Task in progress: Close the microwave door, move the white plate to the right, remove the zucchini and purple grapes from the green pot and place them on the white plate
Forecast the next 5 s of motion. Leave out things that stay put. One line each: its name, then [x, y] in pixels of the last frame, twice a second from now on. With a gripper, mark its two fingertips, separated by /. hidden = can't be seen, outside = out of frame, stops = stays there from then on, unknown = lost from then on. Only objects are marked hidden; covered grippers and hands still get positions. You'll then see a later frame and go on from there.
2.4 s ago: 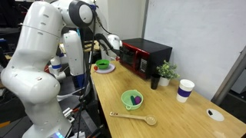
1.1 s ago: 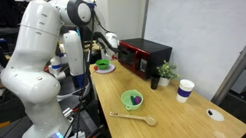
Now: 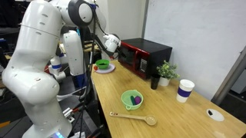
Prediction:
gripper: [125, 57]/[120, 53] [123, 53]/[118, 49] [120, 50]/[116, 47] [118, 51]/[113, 47] [115, 51]/[109, 47] [113, 53]/[107, 50] [113, 54]/[107, 51] [112, 54]/[107, 51] [110, 60]/[105, 57] [109, 64]/[104, 61] [108, 68]/[103, 64]

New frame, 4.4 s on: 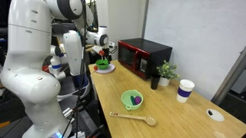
white plate: [105, 68] [105, 68] [105, 68] [105, 68] [105, 68] [105, 68] [105, 68] [104, 69] [102, 69] [104, 70] [108, 72]
green bowl with dark contents: [103, 64] [103, 64] [103, 64] [103, 64] [103, 64] [103, 64] [103, 64] [101, 64] [99, 66] [101, 66] [105, 69]
red toy strawberry: [96, 68] [96, 68] [96, 68] [96, 68] [96, 68] [96, 68] [96, 68] [95, 69] [94, 70] [95, 71] [99, 73]
gripper: [109, 63]/[104, 60] [108, 67]/[103, 64] [108, 71]/[103, 67] [109, 73]/[104, 69] [109, 73]/[105, 69] [109, 73]/[105, 70] [109, 74]/[105, 71] [108, 73]/[107, 72] [108, 72]/[107, 72] [109, 73]/[109, 73] [113, 76]/[113, 76]

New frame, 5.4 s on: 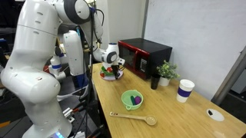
white plate: [111, 74] [115, 77] [119, 79] [123, 81] [123, 83] stops
green bowl with dark contents: [108, 71] [112, 73] [116, 75] [120, 76] stops
red toy strawberry: [102, 74] [105, 76] [109, 78] [112, 80] [112, 82] stops
gripper: [116, 79]/[116, 79] [119, 82]/[119, 81] [123, 85]/[123, 84] [126, 87]/[126, 87] [126, 90]/[126, 90] [126, 91]/[126, 90] [123, 93]/[122, 90] [124, 93]/[122, 87] [126, 89]/[123, 82] [128, 84]/[124, 77] [128, 80]/[124, 73]

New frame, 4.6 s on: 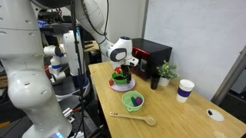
gripper: [128, 83]/[124, 76] [128, 79]/[124, 72] [128, 73]/[123, 67] [128, 73]/[123, 67] [128, 73]/[123, 67] [128, 73]/[124, 67] [133, 77]/[126, 71] [140, 80]/[130, 75] [138, 80]/[127, 76] [137, 84]/[126, 82] [138, 86]/[126, 83]

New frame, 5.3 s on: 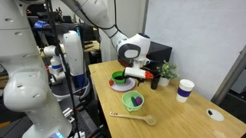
gripper: [138, 86]/[126, 83] [137, 86]/[125, 85] [136, 89]/[124, 88] [134, 91]/[122, 91] [134, 92]/[122, 92] [135, 93]/[124, 94] [135, 95]/[125, 96] [135, 93]/[125, 95] [136, 95]/[126, 97] stops

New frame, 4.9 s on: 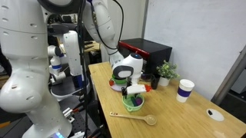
dark green toy zucchini: [134, 101] [134, 101] [134, 101] [134, 101] [136, 98] [136, 89] [133, 84] [129, 82] [125, 79] stops
gripper: [135, 97]/[126, 98] [135, 97]/[127, 98] [135, 98]/[128, 100] [134, 99]/[131, 100] [136, 95]/[133, 95] [136, 87]/[133, 87] [135, 80]/[132, 79] [129, 77]/[126, 75] [129, 79]/[127, 77] stops

